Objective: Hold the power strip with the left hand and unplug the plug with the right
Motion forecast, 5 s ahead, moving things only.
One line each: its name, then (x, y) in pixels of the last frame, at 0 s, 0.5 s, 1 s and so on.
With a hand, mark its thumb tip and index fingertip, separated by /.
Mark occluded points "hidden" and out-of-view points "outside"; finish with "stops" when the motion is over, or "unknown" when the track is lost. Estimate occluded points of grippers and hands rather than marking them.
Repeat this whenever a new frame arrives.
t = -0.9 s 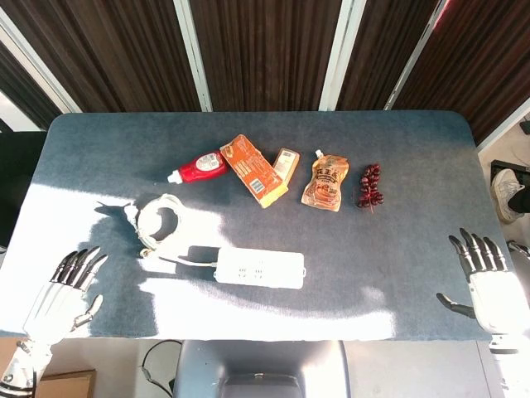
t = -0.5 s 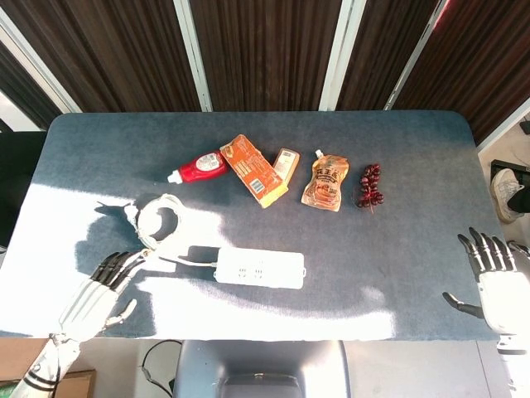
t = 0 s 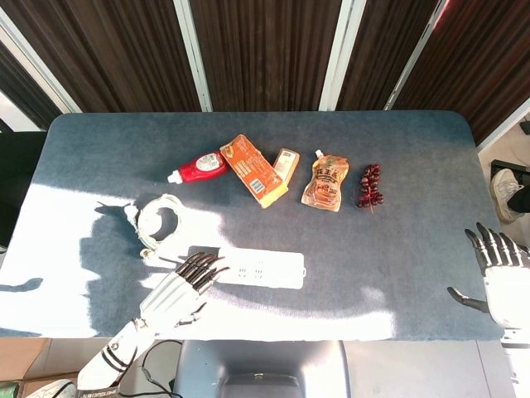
left robot hand: (205, 303)/(229, 268) (249, 299)/(272, 266) (264, 298)/(288, 266) (271, 294)/(293, 263) (274, 291)/(295, 259) (272, 290)/(288, 263) (272, 287)/(285, 264) (274, 290)/(289, 268) (274, 292)/(292, 271) stops
right robot hand: (448, 288)/(465, 230) (451, 284)/(469, 226) (450, 283)/(469, 224) (451, 282)/(469, 223) (452, 282)/(472, 224) (451, 283)/(469, 225) (403, 269)/(399, 227) (354, 278)/(336, 247) (328, 287)/(304, 264) (320, 291)/(293, 274) (317, 294)/(290, 278)

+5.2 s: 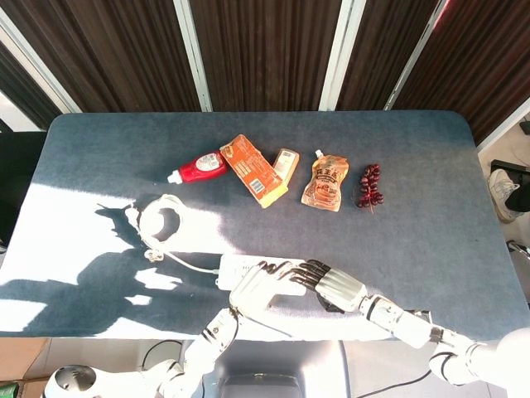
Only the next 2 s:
left robot hand: (274, 294)/(292, 271) (272, 291)/(292, 260) (204, 255)/(214, 226) (172, 277)/(179, 240) (151, 276)/(156, 233)
right robot hand: (317, 294)/(290, 279) (320, 293)/(292, 276) (348, 273)/(319, 249) (380, 269)/(361, 233) (402, 273)/(391, 228)

